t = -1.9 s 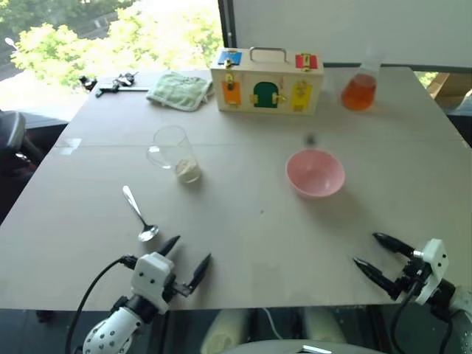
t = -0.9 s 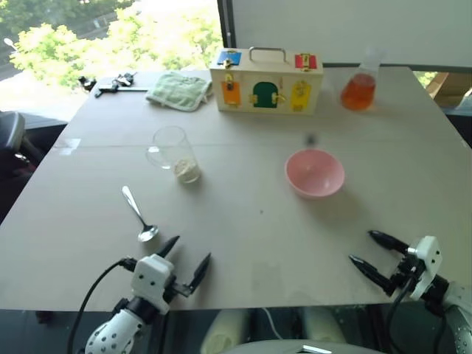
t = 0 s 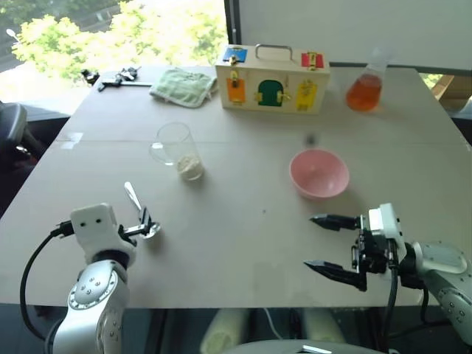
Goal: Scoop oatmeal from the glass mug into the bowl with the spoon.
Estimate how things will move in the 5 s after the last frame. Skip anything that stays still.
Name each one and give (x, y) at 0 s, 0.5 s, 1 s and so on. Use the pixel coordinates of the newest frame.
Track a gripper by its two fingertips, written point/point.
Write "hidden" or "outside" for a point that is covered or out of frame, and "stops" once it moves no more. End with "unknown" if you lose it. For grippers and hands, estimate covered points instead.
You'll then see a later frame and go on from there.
metal spoon: (142, 212) (143, 209) (144, 208) (142, 206) (135, 221) (211, 218) (242, 219) (247, 223) (250, 222) (251, 221) (255, 213)
glass mug with oatmeal: (179, 151) (181, 150) (180, 151) (176, 154) (179, 151) (174, 152) (170, 153) (165, 154) stops
left gripper: (103, 209)/(145, 207) (119, 206)/(159, 203) (125, 206)/(158, 203) (142, 209)/(146, 207) (136, 223)/(141, 221) (210, 217)/(213, 220) (241, 217)/(243, 222) (247, 221)/(248, 226) (248, 221)/(250, 226) (249, 219)/(250, 224) (243, 190)/(248, 216)
right gripper: (309, 218)/(303, 263) (308, 204)/(298, 245) (302, 200)/(294, 249) (301, 196)/(294, 245) (303, 192)/(294, 237) (283, 178)/(273, 206) (269, 179)/(262, 203) (264, 189)/(261, 218) (262, 194)/(261, 213) (262, 198)/(262, 203) (266, 191)/(266, 195)

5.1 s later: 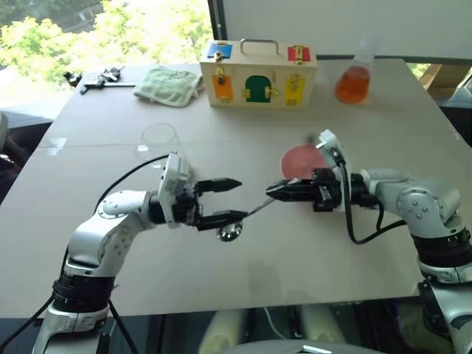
metal spoon: (255, 211) (281, 166) (294, 137) (290, 128) (290, 124) (291, 123) (290, 120) (288, 120) (282, 118) (276, 116) (264, 125)
glass mug with oatmeal: (165, 153) (163, 153) (162, 153) (161, 152) (161, 152) (163, 153) (164, 152) (158, 150) (190, 144) (223, 137) (244, 133)
left gripper: (242, 183)/(248, 214) (105, 57)/(148, 72) (109, 123)/(151, 137) (111, 139)/(151, 150) (106, 144)/(145, 152) (113, 146)/(149, 153) (116, 142)/(148, 150) (131, 140)/(136, 142) (163, 131)/(168, 134) (195, 123)/(200, 125) (219, 116)/(224, 119)
right gripper: (266, 190)/(266, 193) (296, 151)/(297, 154) (310, 127)/(313, 131) (308, 116)/(311, 121) (307, 112)/(309, 116) (308, 112)/(310, 117) (309, 108)/(310, 114) (308, 108)/(309, 114) (298, 104)/(299, 110) (289, 100)/(290, 106) (271, 107)/(273, 112)

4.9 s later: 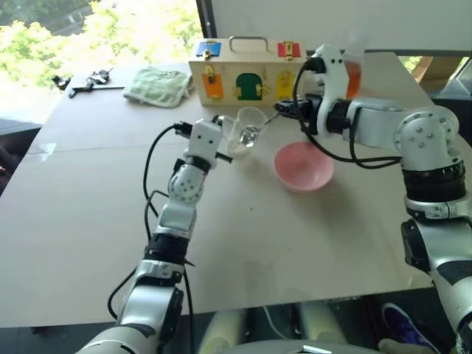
metal spoon: (266, 122) (257, 135) (260, 132) (261, 134) (265, 132) (270, 129) (273, 124) (275, 118) (277, 112) (280, 103) (288, 97)
glass mug with oatmeal: (243, 132) (249, 135) (252, 133) (253, 135) (254, 136) (255, 136) (253, 135) (249, 133) (244, 131) (242, 129) (248, 125)
left gripper: (217, 115)/(222, 118) (226, 118)/(231, 121) (228, 117)/(233, 119) (229, 117)/(235, 120) (230, 117)/(235, 120) (231, 117)/(236, 120) (228, 116)/(233, 119) (223, 114)/(229, 117) (219, 111)/(224, 114) (215, 111)/(221, 114) (221, 110)/(226, 113)
right gripper: (274, 105)/(276, 110) (260, 118)/(261, 122) (264, 112)/(265, 116) (264, 119)/(266, 124) (272, 114)/(273, 119) (279, 110)/(281, 115) (284, 105)/(285, 110) (287, 99)/(289, 105) (291, 94)/(293, 99) (295, 85)/(297, 90) (306, 80)/(308, 86)

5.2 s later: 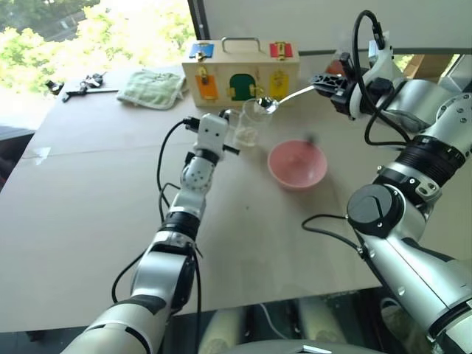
metal spoon: (292, 95) (308, 96) (322, 107) (329, 123) (332, 142) (332, 155) (333, 139) (332, 93) (296, 96) (262, 113) (225, 131)
glass mug with oatmeal: (251, 122) (259, 121) (261, 122) (261, 122) (260, 121) (259, 120) (258, 120) (256, 120) (255, 120) (235, 130) (212, 141)
left gripper: (224, 110)/(229, 112) (231, 107)/(236, 109) (234, 108)/(239, 111) (234, 108)/(239, 110) (233, 107)/(238, 109) (231, 106)/(237, 108) (231, 106)/(236, 108) (229, 105)/(234, 108) (229, 105)/(234, 108) (208, 118)/(213, 120) (184, 133)/(189, 135)
right gripper: (310, 80)/(313, 85) (327, 82)/(329, 87) (344, 95)/(345, 100) (352, 113)/(354, 119) (349, 131)/(350, 136) (344, 141)/(345, 146) (342, 126)/(342, 131) (349, 79)/(350, 84) (314, 81)/(316, 86) (316, 112)/(319, 117) (323, 147)/(327, 152)

